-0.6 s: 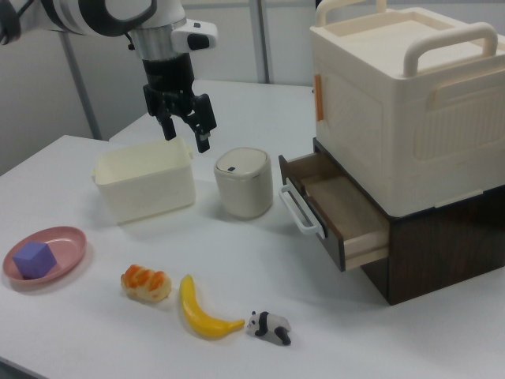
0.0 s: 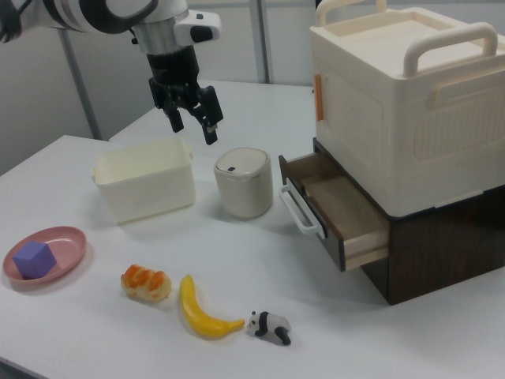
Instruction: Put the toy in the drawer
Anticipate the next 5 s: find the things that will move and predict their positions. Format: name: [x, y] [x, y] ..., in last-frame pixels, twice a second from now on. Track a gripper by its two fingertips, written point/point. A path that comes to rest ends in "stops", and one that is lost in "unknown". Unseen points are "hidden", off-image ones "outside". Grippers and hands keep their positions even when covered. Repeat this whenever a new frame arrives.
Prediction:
toy panda: [270, 327] [270, 327] [270, 327] [270, 327] [270, 327] [270, 327] [270, 327] [269, 328] [269, 328] [267, 327] [263, 297]
gripper: [212, 141]/[181, 130] [213, 144]/[182, 133] [214, 144]/[182, 134] [222, 151]/[186, 142] [260, 181]/[210, 185] [288, 223]/[239, 229] [296, 276]/[250, 286] [290, 310]/[245, 322] [291, 323]/[249, 337] [284, 337]/[265, 344] [286, 330]/[268, 336]

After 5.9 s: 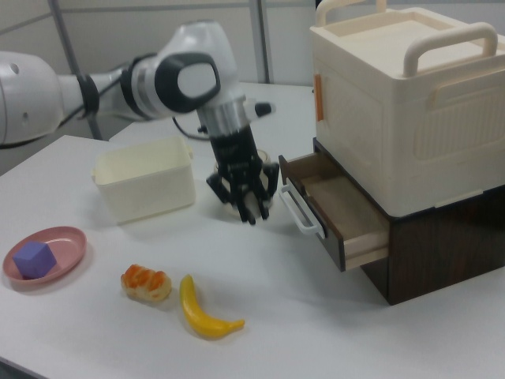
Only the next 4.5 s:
toy panda: [250, 201] [283, 193] [316, 186] [343, 195] [357, 222] [359, 227] stops
gripper: [266, 218]/[248, 220] [294, 193]/[277, 192] [338, 191]/[323, 187] [355, 204]/[341, 200] [369, 205]/[336, 195] [356, 179]/[322, 169] [245, 153]/[214, 140] [200, 138]/[173, 125] [187, 137]/[161, 124] [203, 143]/[174, 130]

